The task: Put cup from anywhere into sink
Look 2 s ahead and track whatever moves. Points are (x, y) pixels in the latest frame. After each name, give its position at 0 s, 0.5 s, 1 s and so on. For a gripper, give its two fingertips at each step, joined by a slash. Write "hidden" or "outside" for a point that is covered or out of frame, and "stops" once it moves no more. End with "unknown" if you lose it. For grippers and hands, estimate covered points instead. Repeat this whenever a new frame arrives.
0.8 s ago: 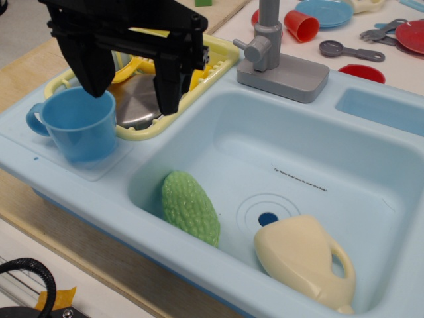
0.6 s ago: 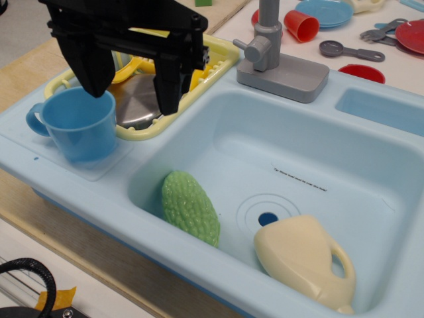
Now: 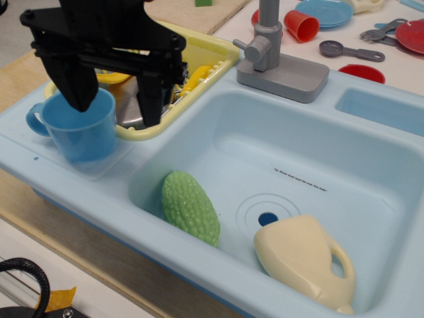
blue plastic cup: (77, 125) (81, 123) (104, 114) (127, 105) (150, 97)
black robot gripper: (82, 111)/(152, 125) (85, 125)/(150, 137) (114, 116)/(164, 129) (144, 106)/(178, 121) (174, 97)/(191, 113)

